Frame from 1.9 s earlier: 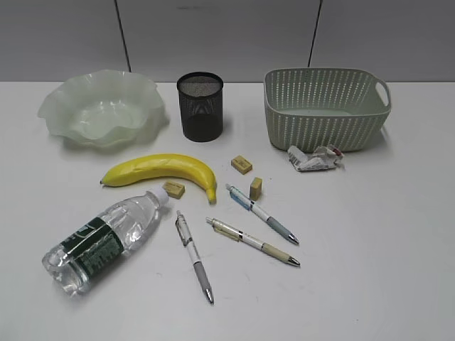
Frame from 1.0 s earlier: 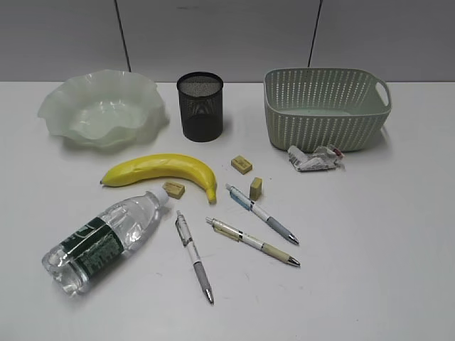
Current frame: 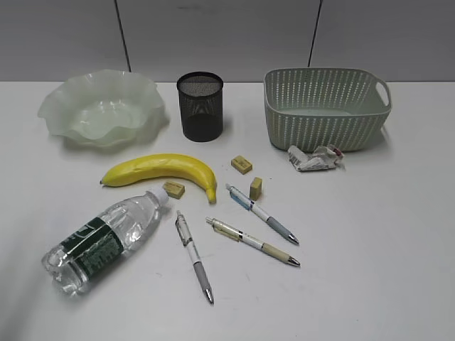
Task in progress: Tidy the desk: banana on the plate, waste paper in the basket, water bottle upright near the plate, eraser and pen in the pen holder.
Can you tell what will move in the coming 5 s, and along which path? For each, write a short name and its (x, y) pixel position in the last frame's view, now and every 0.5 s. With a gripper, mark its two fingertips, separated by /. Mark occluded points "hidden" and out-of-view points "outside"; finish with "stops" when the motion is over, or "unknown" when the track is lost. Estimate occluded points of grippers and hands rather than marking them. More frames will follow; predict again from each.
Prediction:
yellow banana: (161, 170) (161, 170) (161, 170) (161, 170) (162, 170) (161, 162) (131, 130) (102, 97) (93, 94) (100, 108) (98, 107)
robot's left gripper: outside (52, 49)/(74, 56) (135, 102)/(146, 112) (161, 131)/(167, 154) (171, 147)/(177, 170) (175, 157)/(179, 171) (168, 118)/(172, 133) (97, 20)/(109, 35) (91, 72)/(105, 83) (71, 28)/(98, 46) outside

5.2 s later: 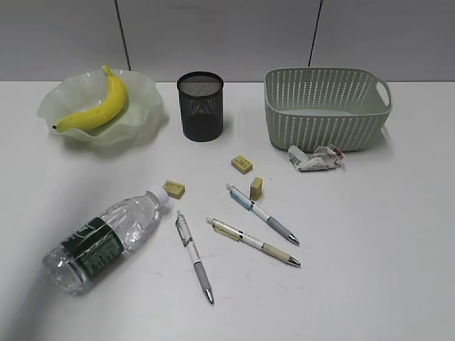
crumpled waste paper: (316, 158) (316, 158) (316, 158) (316, 158) (316, 158) (315, 158) (313, 156) (312, 154) (318, 113) (329, 44) (316, 65)
robot's right gripper: outside outside outside outside (391, 193)/(411, 161) (332, 183)/(350, 158) (317, 174)/(332, 154) (317, 171)/(327, 158) (324, 139)/(326, 136) (346, 47)/(349, 44) (308, 83)/(331, 73)

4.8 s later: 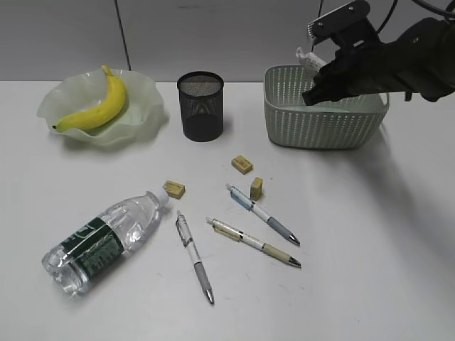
clear water bottle with green label: (105, 241) (105, 241) (105, 241) (105, 241) (105, 241) (105, 241) (105, 241) (102, 241) (100, 240) (97, 240) (99, 213)
robot's left gripper: outside outside outside outside outside outside outside (71, 190)/(101, 203) (106, 198)/(135, 220) (108, 219)/(135, 238) (112, 200)/(138, 213)
robot's right gripper: (319, 84)/(328, 79) (298, 65)/(328, 48) (411, 82)/(454, 64) outside outside stops

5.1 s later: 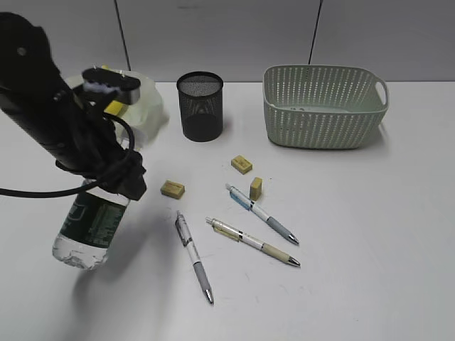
clear water bottle with green label: (100, 205) (70, 166) (83, 153) (93, 164) (88, 166) stops
robot's left gripper: (110, 183)/(137, 195) (63, 140)/(97, 150) (73, 121)/(107, 130) (86, 139)/(118, 148) (63, 92)/(107, 102) (11, 93)/(58, 99) outside outside stops
robot's right gripper: outside outside outside outside outside outside outside outside outside (445, 199)/outside (292, 160)/(319, 134)

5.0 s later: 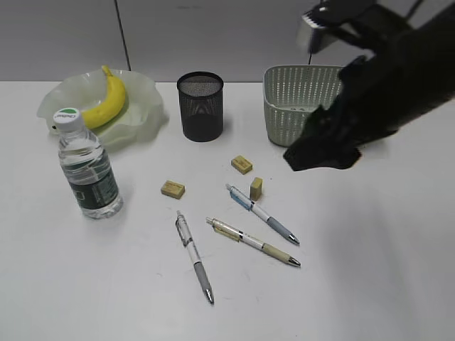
blue and white pen: (262, 214) (262, 214) (262, 214) (264, 209) (232, 162) (194, 77) (188, 48) (189, 55) (194, 80) (197, 96) (197, 97)
robot's right gripper: (292, 160)/(319, 134) (260, 194)/(280, 176) (258, 218)/(276, 200) (260, 224)/(275, 208) (234, 170)/(238, 166) (181, 36)/(187, 33) (182, 43)/(187, 42) (188, 68)/(193, 66) (183, 74)/(203, 67) (188, 63)/(210, 51) (254, 110)/(279, 98)

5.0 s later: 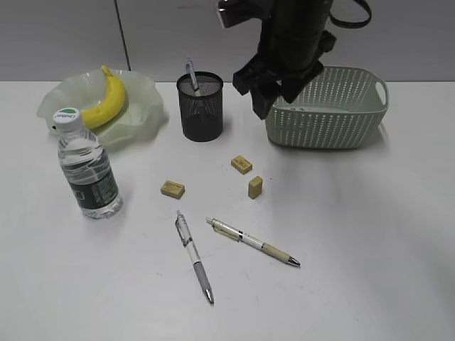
robot's left gripper: outside outside outside outside outside outside/(28, 199) (111, 250)/(142, 239) (191, 278)/(223, 267) (169, 245)/(203, 242) (173, 240)/(206, 235) (174, 254)/(206, 252)
robot's right gripper: (259, 113)/(284, 100) (322, 118)/(346, 104) outside outside stops

